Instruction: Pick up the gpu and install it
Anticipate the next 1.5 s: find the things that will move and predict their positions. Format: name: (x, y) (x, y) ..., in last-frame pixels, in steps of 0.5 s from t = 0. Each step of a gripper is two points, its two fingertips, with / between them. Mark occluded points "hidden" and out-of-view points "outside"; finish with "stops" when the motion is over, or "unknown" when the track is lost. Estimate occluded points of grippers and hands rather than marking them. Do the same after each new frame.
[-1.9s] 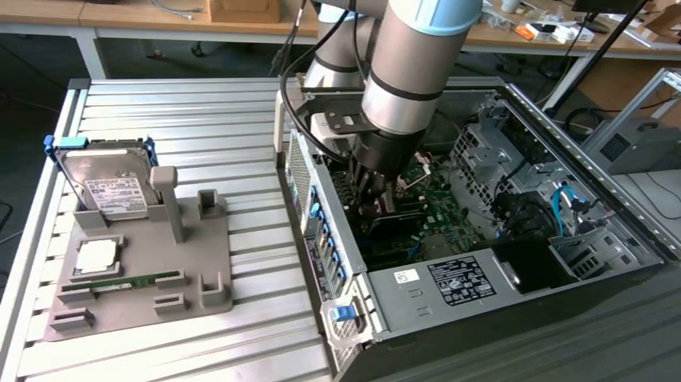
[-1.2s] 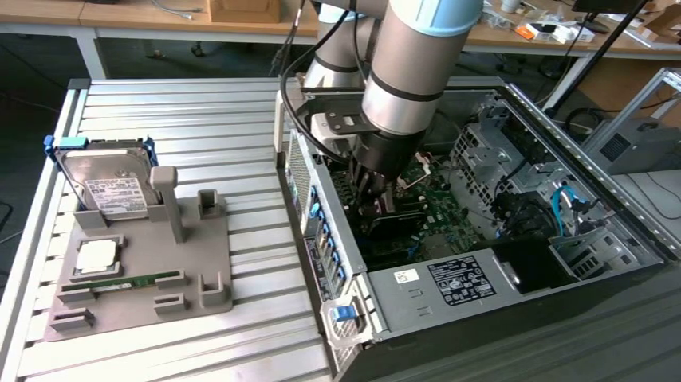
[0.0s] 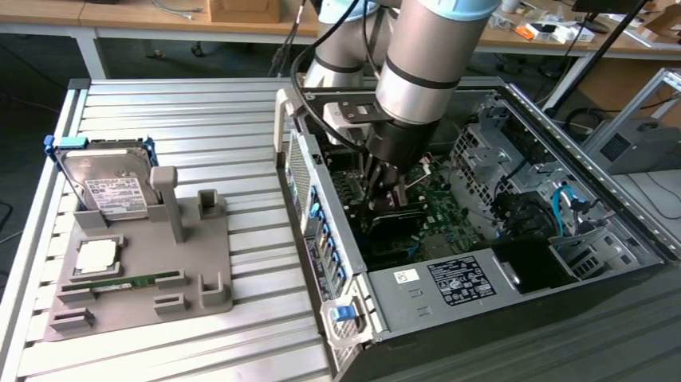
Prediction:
gripper: (366, 213)/(366, 213) (379, 211)/(379, 212) (391, 210)/(391, 210) (408, 207)/(408, 208)

